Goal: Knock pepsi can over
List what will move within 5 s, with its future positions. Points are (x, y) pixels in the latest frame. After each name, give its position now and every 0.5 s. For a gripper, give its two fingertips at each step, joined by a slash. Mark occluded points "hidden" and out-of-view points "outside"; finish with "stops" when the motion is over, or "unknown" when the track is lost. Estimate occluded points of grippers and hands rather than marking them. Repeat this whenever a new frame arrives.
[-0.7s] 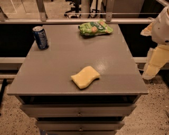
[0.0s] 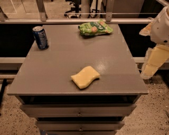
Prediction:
blue pepsi can: (41, 38) (41, 38) (41, 38) (41, 38) (41, 38) (41, 38) (41, 38) (41, 38) (41, 38) (41, 38) (44, 37)
robot gripper: (145, 77)/(140, 33) (112, 72)/(112, 34) (89, 68)/(90, 33) (76, 65)/(78, 31) (65, 60)/(69, 28) (54, 54)/(60, 26) (45, 51)/(54, 26) (38, 49)/(49, 26) (33, 48)/(45, 28) (31, 45)/(40, 31) (35, 42)/(40, 32)

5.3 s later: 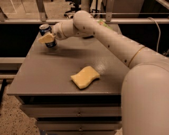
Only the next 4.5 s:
blue pepsi can: (48, 36) (62, 33) (67, 36) (67, 40) (65, 44) (62, 46) (56, 47) stops
robot gripper: (39, 41)/(44, 31) (53, 40)/(57, 30) (60, 44)/(63, 34) (63, 49)/(65, 39) (62, 54)/(64, 43) (60, 57)/(62, 43) (59, 61)/(63, 39) (61, 61)/(65, 37) (66, 59)/(69, 34) (71, 60)/(76, 32)

